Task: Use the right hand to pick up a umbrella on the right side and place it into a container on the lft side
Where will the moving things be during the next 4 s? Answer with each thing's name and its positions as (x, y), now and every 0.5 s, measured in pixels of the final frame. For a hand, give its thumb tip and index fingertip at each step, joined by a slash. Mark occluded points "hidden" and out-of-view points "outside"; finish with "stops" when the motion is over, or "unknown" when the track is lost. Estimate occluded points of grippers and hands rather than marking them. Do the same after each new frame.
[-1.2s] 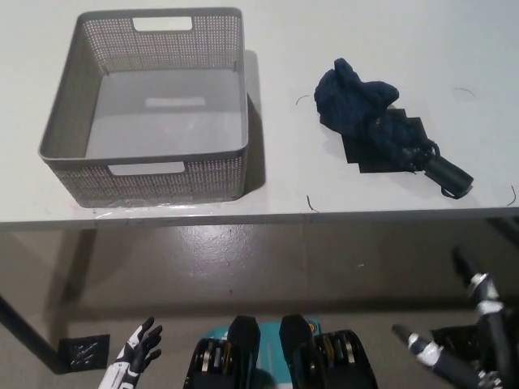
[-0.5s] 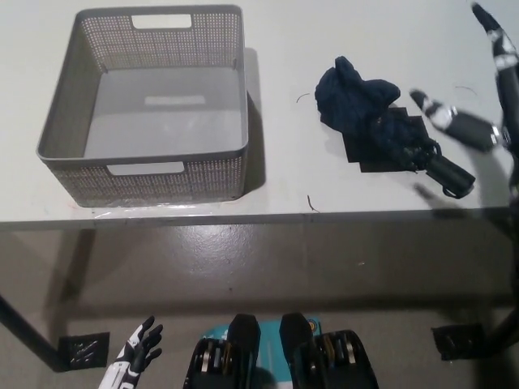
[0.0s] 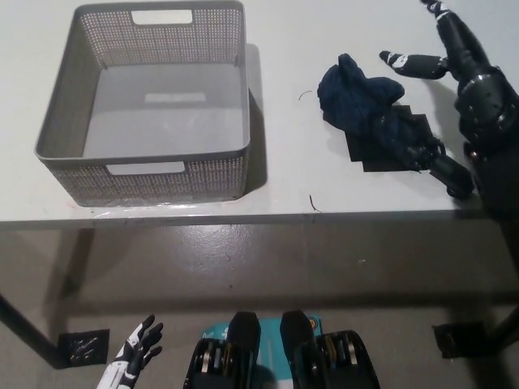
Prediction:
dark blue folded umbrella: (387, 128) (387, 128) (387, 128) (398, 113) (322, 51) (166, 27) (103, 49) (129, 97) (141, 119)
left robot hand: (153, 316)/(162, 324) (155, 314)/(164, 323) (156, 311)/(165, 319) (155, 311)/(165, 319) (154, 314)/(164, 322) (155, 322)/(163, 331) (162, 328)/(171, 337) (172, 326)/(181, 335) (176, 325)/(185, 334)
right robot hand: (381, 55)/(419, 0) (363, 143)/(388, 101) (375, 150)/(386, 116) (384, 135)/(402, 100) (302, 66)/(327, 37) (147, 42)/(172, 12) (100, 75)/(116, 37) (141, 102)/(156, 40) (153, 74)/(190, 13)

